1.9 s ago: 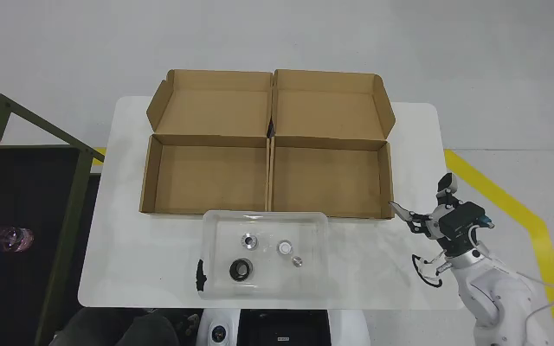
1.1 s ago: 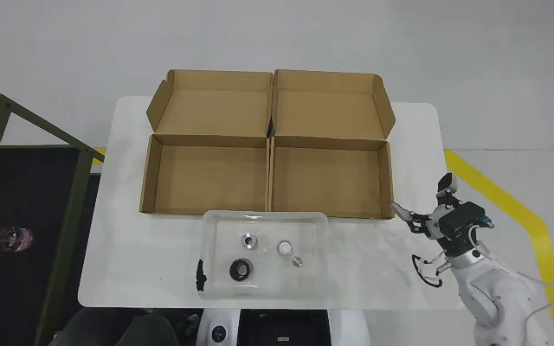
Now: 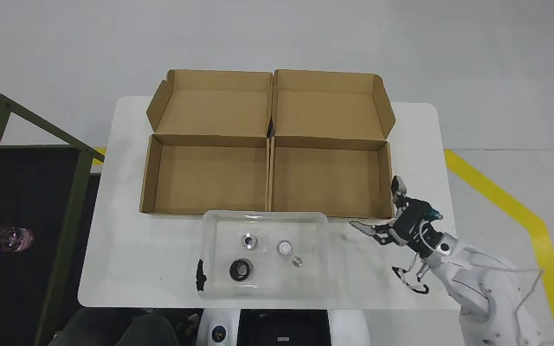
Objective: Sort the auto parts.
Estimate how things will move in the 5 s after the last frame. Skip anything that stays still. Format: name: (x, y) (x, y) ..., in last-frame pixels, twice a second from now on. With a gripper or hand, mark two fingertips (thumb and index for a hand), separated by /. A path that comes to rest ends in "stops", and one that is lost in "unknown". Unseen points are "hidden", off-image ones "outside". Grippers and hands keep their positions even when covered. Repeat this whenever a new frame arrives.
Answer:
white plastic bottle: (285, 248) (285, 248) (285, 248) (285, 248) (285, 248) (283, 248) (279, 247) (281, 236) (289, 215) (291, 192) (292, 169)
robot's right gripper: (349, 225)/(389, 179) (317, 253)/(341, 194) (290, 277)/(303, 212) (280, 284)/(286, 220) (277, 283)/(282, 223) (276, 259)/(278, 238) (270, 256)/(272, 238) (273, 245)/(275, 226) (280, 226)/(285, 206) (285, 198)/(292, 179) (284, 175)/(291, 159)

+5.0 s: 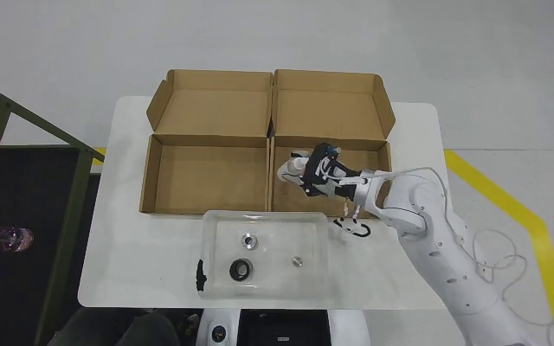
robot's right gripper: (284, 175)/(291, 159) (285, 164)/(292, 151) (287, 163)/(295, 151) (282, 174)/(303, 140) (279, 192)/(298, 145) (276, 247)/(288, 191) (282, 272)/(288, 221) (290, 281)/(292, 232) (293, 283)/(294, 239) (294, 273)/(294, 247) (294, 263)/(294, 253)

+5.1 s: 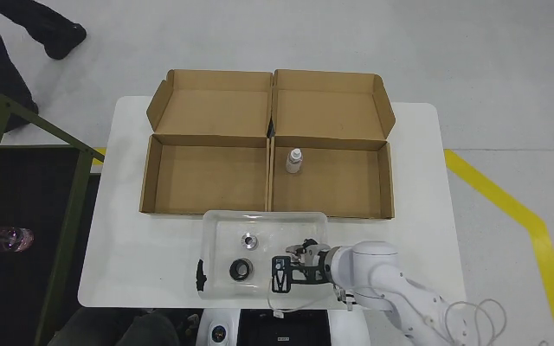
small silver-capped vial: (293, 260) (285, 246) (278, 232) (276, 217) (291, 198) (306, 179) (316, 171) hidden hidden hidden hidden
robot's right gripper: (292, 261)/(292, 251) (276, 257)/(277, 247) (268, 240)/(270, 229) (269, 222)/(272, 211) (284, 199)/(288, 188) (301, 181)/(305, 171) (310, 173)/(313, 164) (312, 174)/(316, 166) (312, 175)/(315, 167) (310, 178)/(318, 163) (309, 175)/(318, 156)

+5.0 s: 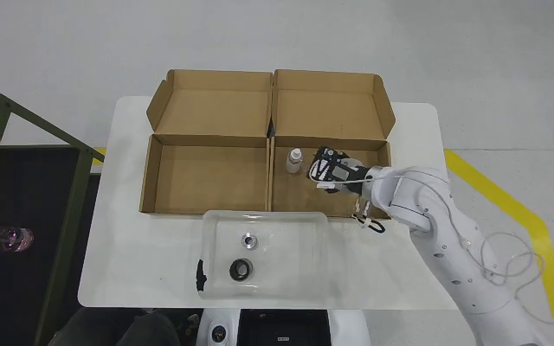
silver metal bushing: (249, 241) (249, 241) (249, 241) (249, 241) (249, 241) (249, 241) (249, 241) (247, 241) (238, 241) (232, 235) (238, 210)
robot's right gripper: (309, 175)/(318, 156) (287, 205)/(294, 180) (264, 233)/(268, 208) (251, 250)/(253, 224) (248, 251)/(250, 226) (248, 253)/(250, 228) (245, 253)/(247, 228) (242, 250)/(243, 233) (232, 249)/(234, 231) (224, 246)/(227, 226) (230, 220)/(236, 199)

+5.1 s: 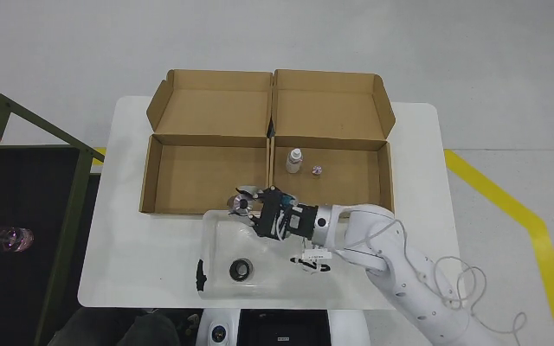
silver metal bushing: (240, 204) (237, 183) (236, 167) hidden hidden hidden hidden hidden hidden (244, 163) (244, 163)
human hand: outside outside outside (65, 333)/(26, 344) (70, 325)/(26, 340) (72, 324)/(31, 339) (67, 329)/(24, 344) outside outside outside outside
robot's right gripper: (231, 213)/(237, 193) (228, 191)/(235, 172) (226, 173)/(234, 157) (231, 166)/(238, 152) (233, 165)/(240, 152) (236, 168)/(242, 154) (234, 170)/(242, 150) (218, 174)/(228, 148) (212, 212)/(219, 180) (227, 251)/(229, 218) (231, 278)/(231, 245)

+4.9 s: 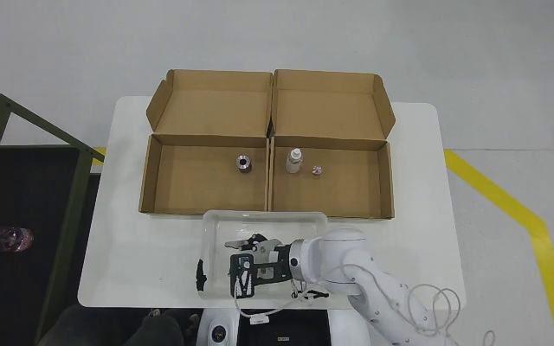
black ring bearing: (241, 270) (241, 270) (241, 270) (241, 269) (229, 262) (230, 245) (231, 228) (234, 202) (236, 183) stops
robot's right gripper: (231, 275)/(231, 242) (233, 286)/(232, 253) (239, 287)/(237, 249) (237, 284)/(235, 248) (227, 275)/(226, 249) (223, 264)/(222, 236) (226, 244)/(228, 216) (230, 212)/(234, 184) (233, 191)/(239, 167) (229, 189)/(234, 166) (229, 194)/(234, 172)

